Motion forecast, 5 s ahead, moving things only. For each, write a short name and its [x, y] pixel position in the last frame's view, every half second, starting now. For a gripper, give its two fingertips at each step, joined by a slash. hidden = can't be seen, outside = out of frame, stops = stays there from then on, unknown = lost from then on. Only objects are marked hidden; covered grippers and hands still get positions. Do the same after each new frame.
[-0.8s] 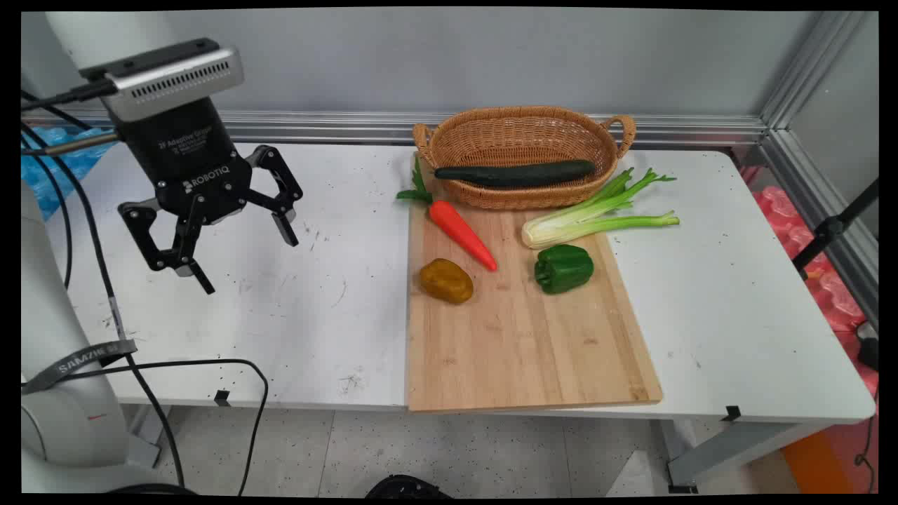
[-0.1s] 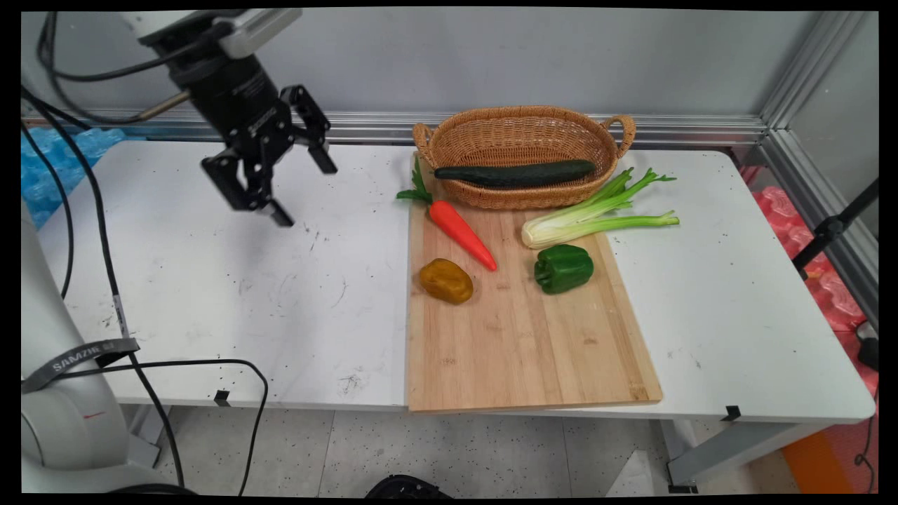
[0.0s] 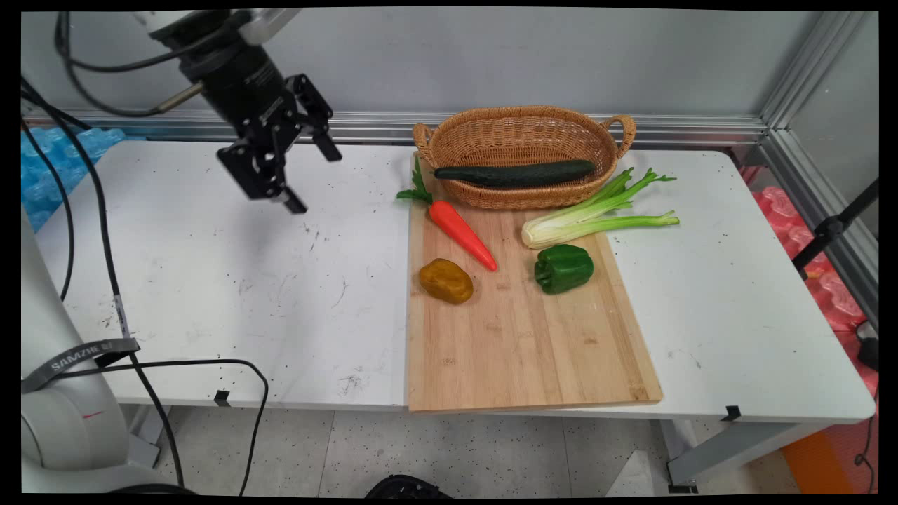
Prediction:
dark green cucumber: [515, 175] [515, 175] [515, 175] [515, 175] [515, 175] [515, 175] [517, 165] [524, 139] [529, 121] [528, 140] [522, 184]
black robot gripper: [300, 210]/[337, 159] [353, 166]/[359, 119] [414, 137]/[400, 100] [464, 147]/[450, 114] [505, 161]/[492, 132] [524, 177]/[515, 153] [534, 174]/[527, 153] [543, 149]/[535, 128] [551, 133]/[542, 112] [549, 154]/[542, 131] [543, 201]/[536, 174]

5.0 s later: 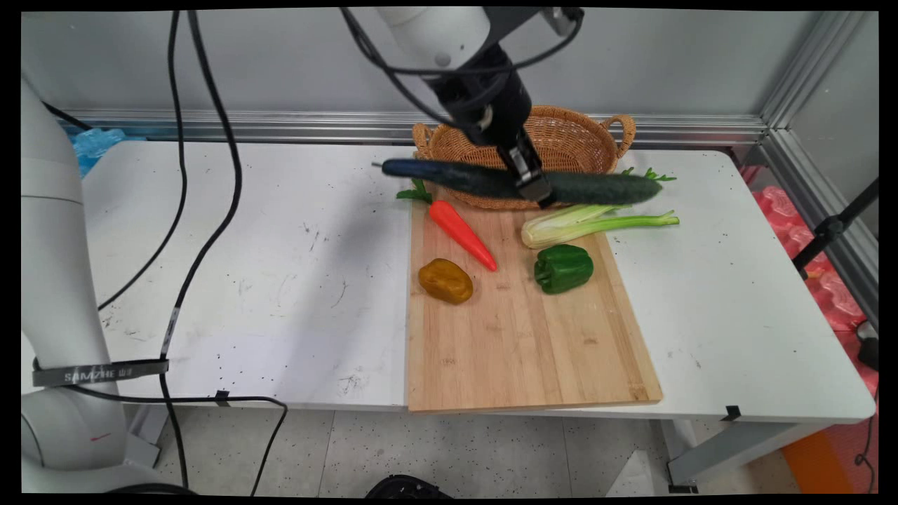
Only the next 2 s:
dark green cucumber: [522, 184] [520, 232] [519, 277] [520, 310] [522, 325]
black robot gripper: [543, 201]/[536, 174] [538, 249]/[532, 223] [533, 295]/[529, 271] [531, 330]/[527, 306] [532, 345]/[528, 320]

